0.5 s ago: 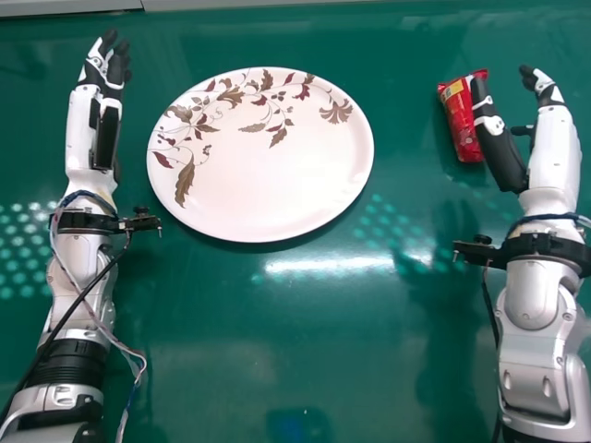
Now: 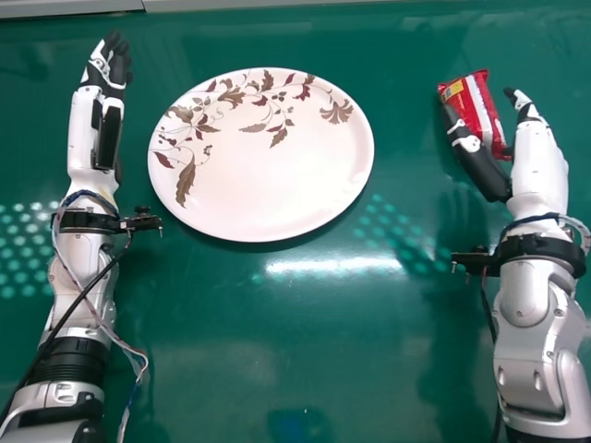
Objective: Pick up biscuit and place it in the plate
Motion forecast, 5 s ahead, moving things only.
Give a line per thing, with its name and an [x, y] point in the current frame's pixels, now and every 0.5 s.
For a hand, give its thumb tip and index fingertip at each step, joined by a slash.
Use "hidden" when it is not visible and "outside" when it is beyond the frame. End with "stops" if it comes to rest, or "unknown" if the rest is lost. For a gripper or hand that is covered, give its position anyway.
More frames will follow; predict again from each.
red biscuit packet: [474, 115] [471, 113] [468, 110] [467, 110] [467, 110] [467, 110] [467, 110] [469, 110] [475, 109] [480, 103] [465, 98]
left robot hand: [118, 58]/[116, 32] [117, 56]/[115, 30] [116, 55]/[114, 28] [112, 53]/[110, 23] [115, 57]/[113, 26] [115, 57]/[113, 27] [113, 59]/[112, 28] [116, 58]/[117, 30] [131, 52]/[137, 35] stops
right robot hand: [446, 107]/[505, 90] [451, 105]/[510, 93] [456, 103]/[514, 95] [455, 113]/[515, 103] [450, 135]/[507, 114] [446, 145]/[505, 116] [447, 146]/[504, 114] [450, 142]/[505, 111] [460, 133]/[510, 105] [466, 115]/[510, 94] [452, 111]/[496, 93]

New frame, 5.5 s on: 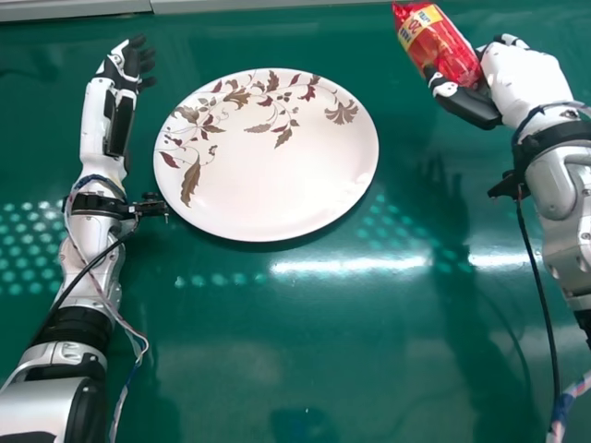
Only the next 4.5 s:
red biscuit packet: [440, 48] [392, 13] [293, 47] [265, 87] [268, 100] [271, 112] [276, 133] [277, 138] stops
left robot hand: [133, 50]/[144, 38] [130, 45]/[132, 26] [128, 41]/[125, 19] [129, 41]/[125, 18] [131, 43]/[126, 20] [133, 45]/[126, 21] [137, 47]/[130, 23] [139, 47]/[131, 22] [140, 45]/[134, 24] [139, 42]/[136, 25]
right robot hand: [428, 68]/[475, 53] [375, 28]/[424, 7] [292, 69]/[329, 40] [267, 108]/[298, 76] [271, 121]/[300, 85] [274, 133]/[302, 94] [279, 148]/[299, 90] [300, 116]/[327, 57] [375, 57]/[402, 24] [440, 40]/[450, 34]

